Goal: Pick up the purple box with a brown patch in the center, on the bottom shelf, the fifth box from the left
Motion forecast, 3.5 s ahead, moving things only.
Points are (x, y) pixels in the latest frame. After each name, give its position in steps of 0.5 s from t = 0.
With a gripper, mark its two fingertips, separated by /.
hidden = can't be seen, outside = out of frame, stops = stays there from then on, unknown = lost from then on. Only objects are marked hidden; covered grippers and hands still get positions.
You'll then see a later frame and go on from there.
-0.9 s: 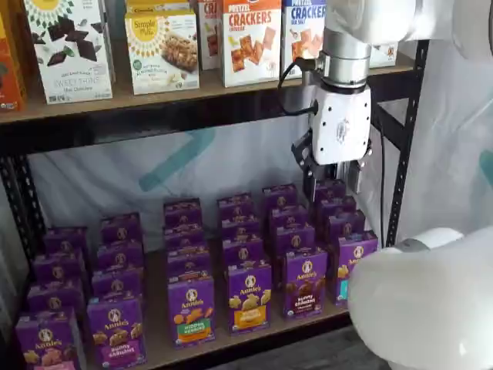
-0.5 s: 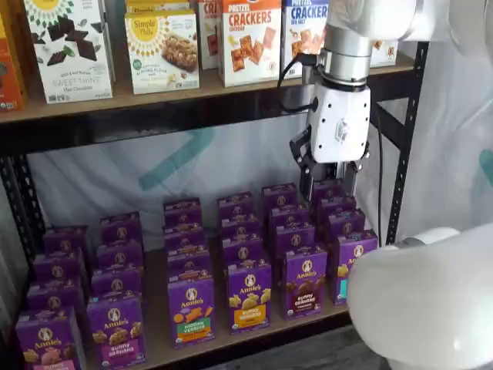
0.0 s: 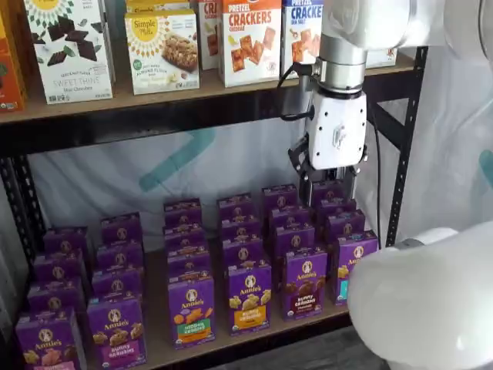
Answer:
white gripper with black fingers: (307, 207)/(350, 202) (306, 225)/(348, 217) (303, 246)/(343, 239) (302, 264)/(340, 256) (302, 277)/(339, 269) (302, 285)/(338, 276) (297, 282)/(331, 274) (293, 279)/(326, 272)

